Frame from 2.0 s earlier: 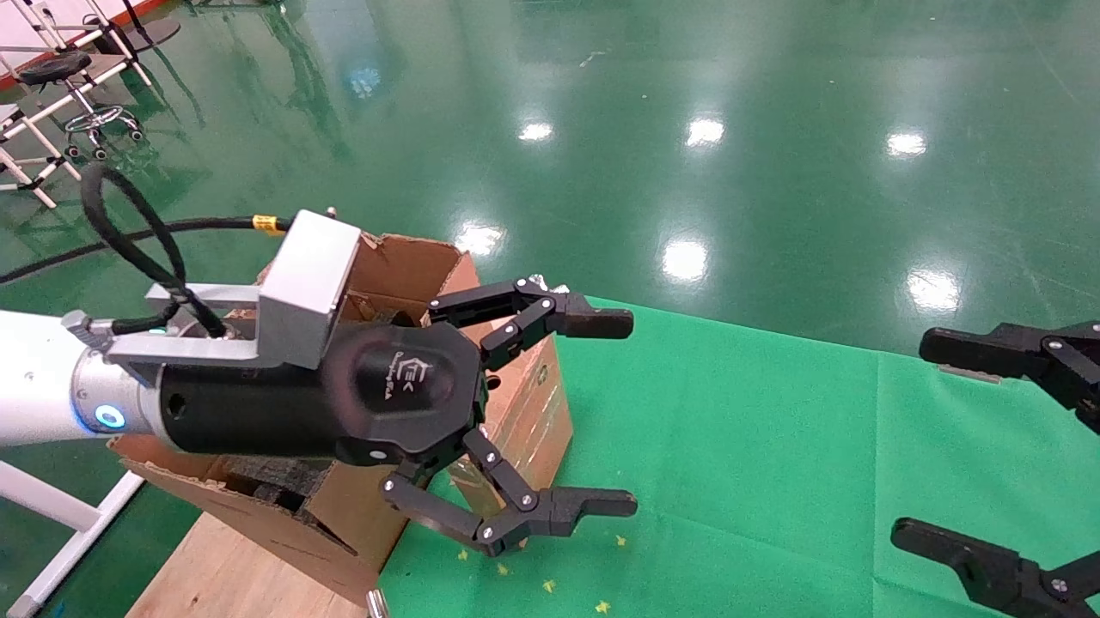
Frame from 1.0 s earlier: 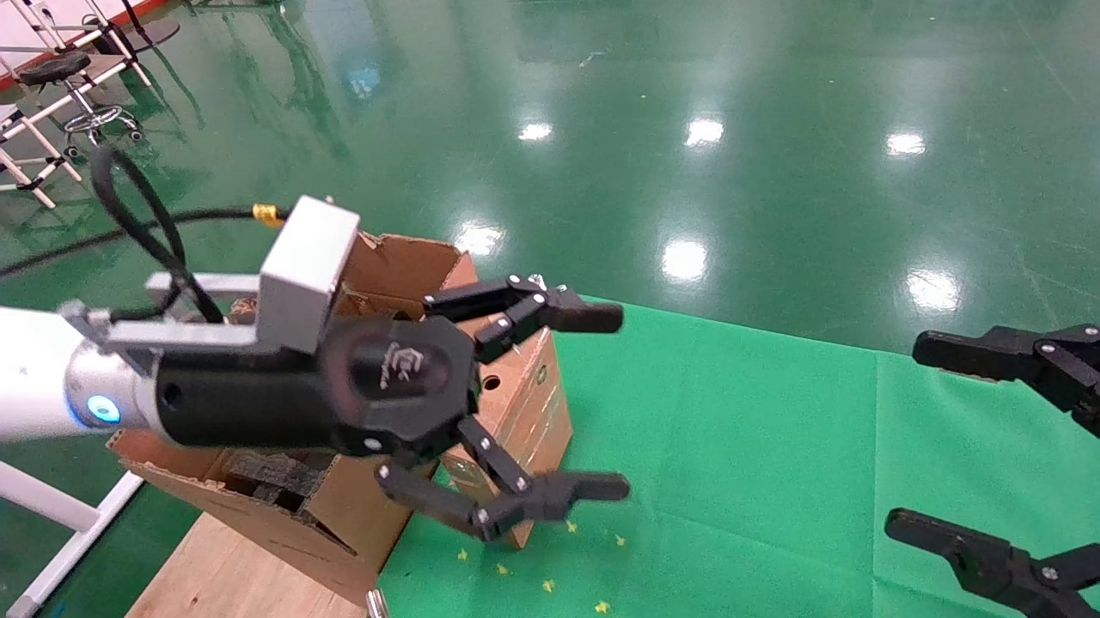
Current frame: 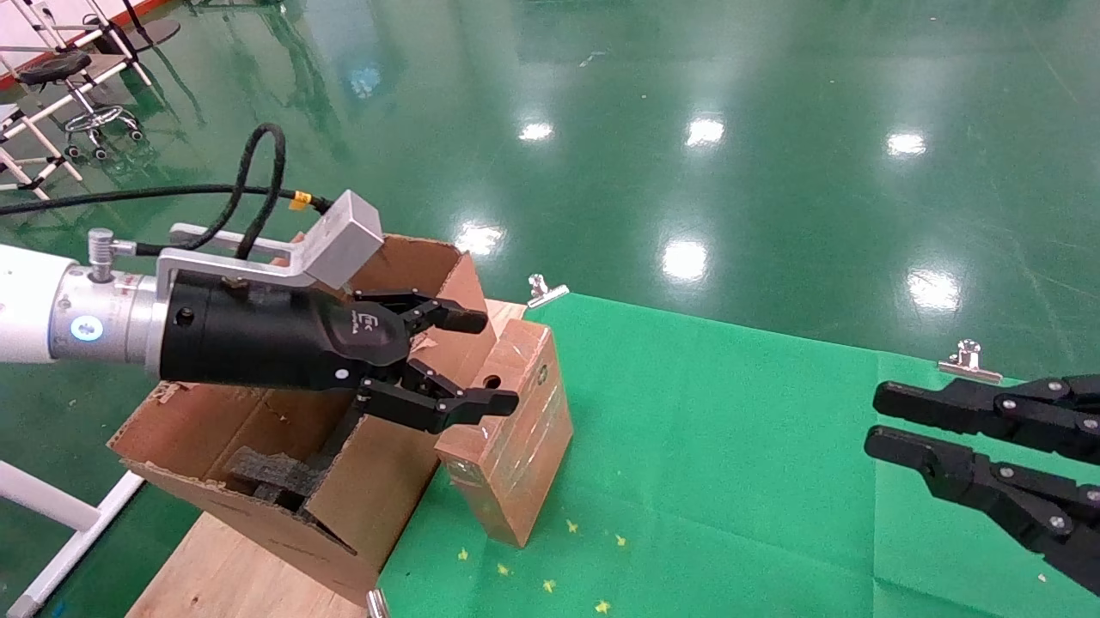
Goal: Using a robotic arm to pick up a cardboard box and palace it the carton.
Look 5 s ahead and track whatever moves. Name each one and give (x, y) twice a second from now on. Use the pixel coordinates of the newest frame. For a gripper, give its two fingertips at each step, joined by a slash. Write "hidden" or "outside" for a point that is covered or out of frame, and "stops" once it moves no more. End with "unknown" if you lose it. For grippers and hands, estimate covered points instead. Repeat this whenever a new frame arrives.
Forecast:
small taped cardboard box: (505, 429) (505, 429) (505, 429) (506, 429) (508, 428) (496, 371) (463, 230) (417, 135) (321, 229) (225, 323) (240, 354)
robot's left gripper: (505, 395)/(484, 329) (509, 399)/(479, 349) (522, 417)/(486, 373) (525, 432)/(488, 387) (525, 429)/(492, 390) (524, 423)/(504, 398) (523, 312)/(513, 303) (362, 114)/(353, 110) (237, 210)/(229, 207) (218, 289)/(210, 286) (221, 325)/(213, 323)
robot's right gripper: (1042, 501)/(1049, 445) (1040, 477)/(1042, 465) (1040, 476)/(1041, 467) (1040, 479)/(1042, 463) (1043, 503)/(1051, 443) (1066, 555)/(1080, 414) (1090, 587)/outside stops

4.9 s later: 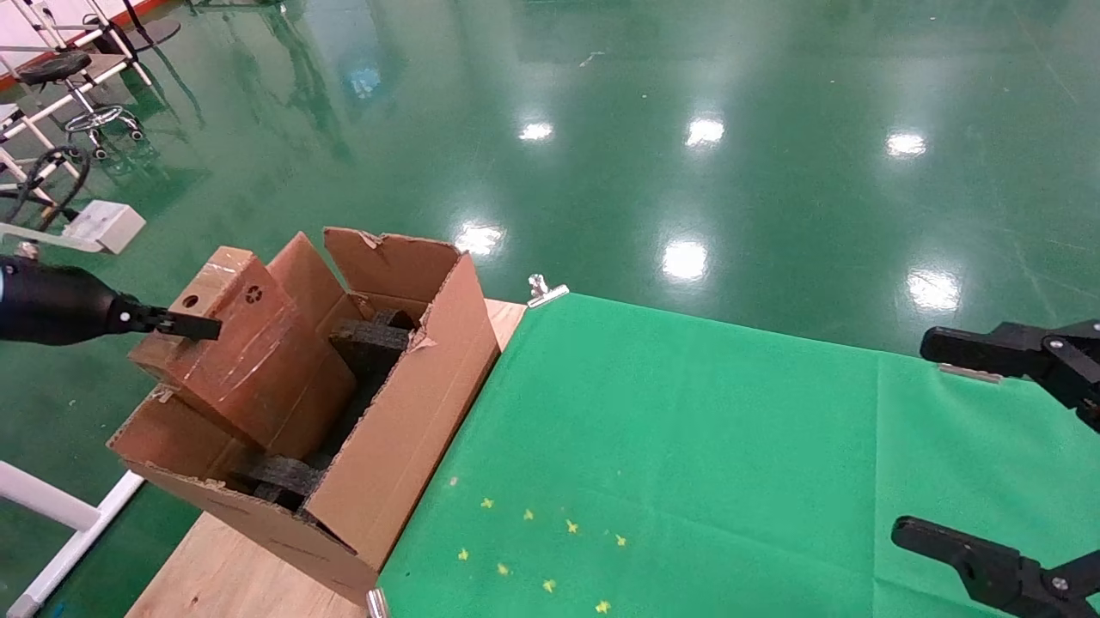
small taped cardboard box: (239, 352) (244, 364) (261, 376) (281, 388) (292, 396) (294, 398) (337, 450) stops
robot's left gripper: (221, 321)/(213, 318) (221, 331)/(213, 329) (244, 352)/(236, 350) (272, 371)/(266, 369) (285, 378)/(280, 376) (286, 380)/(277, 378) (289, 377)/(264, 369) (320, 314)/(277, 308) (400, 202)/(363, 214) (458, 169)/(430, 193) (479, 179)/(451, 185)

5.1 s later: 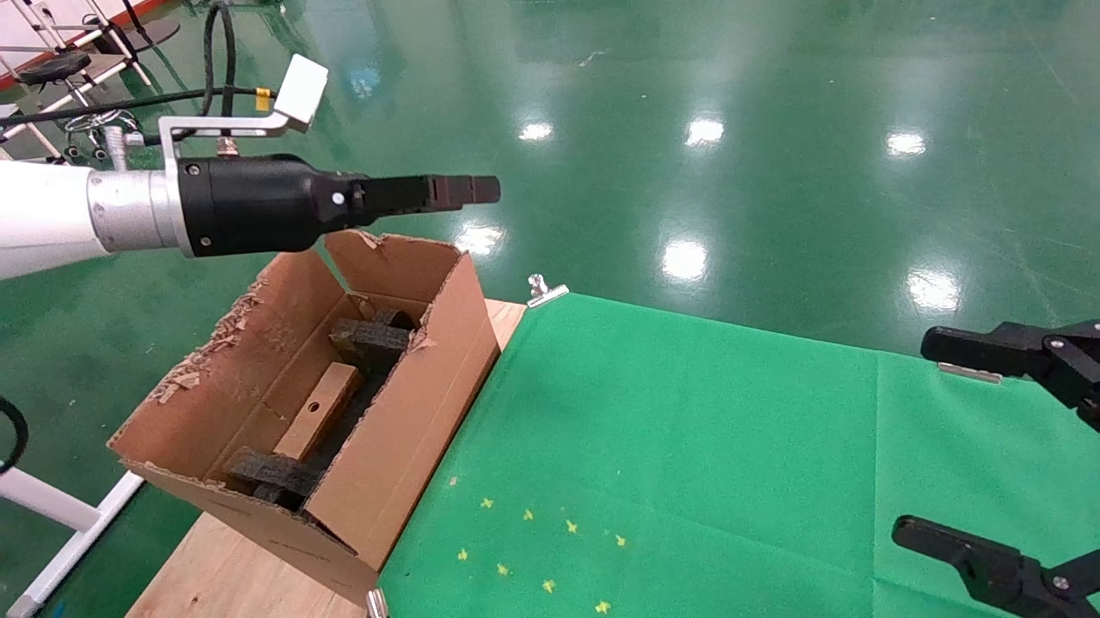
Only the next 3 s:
robot's left gripper: (486, 184)/(458, 184) (526, 224)/(501, 192) (573, 306)/(555, 231) (620, 460)/(618, 322) (630, 509)/(632, 350) (627, 493)/(628, 341) (626, 490)/(626, 339)

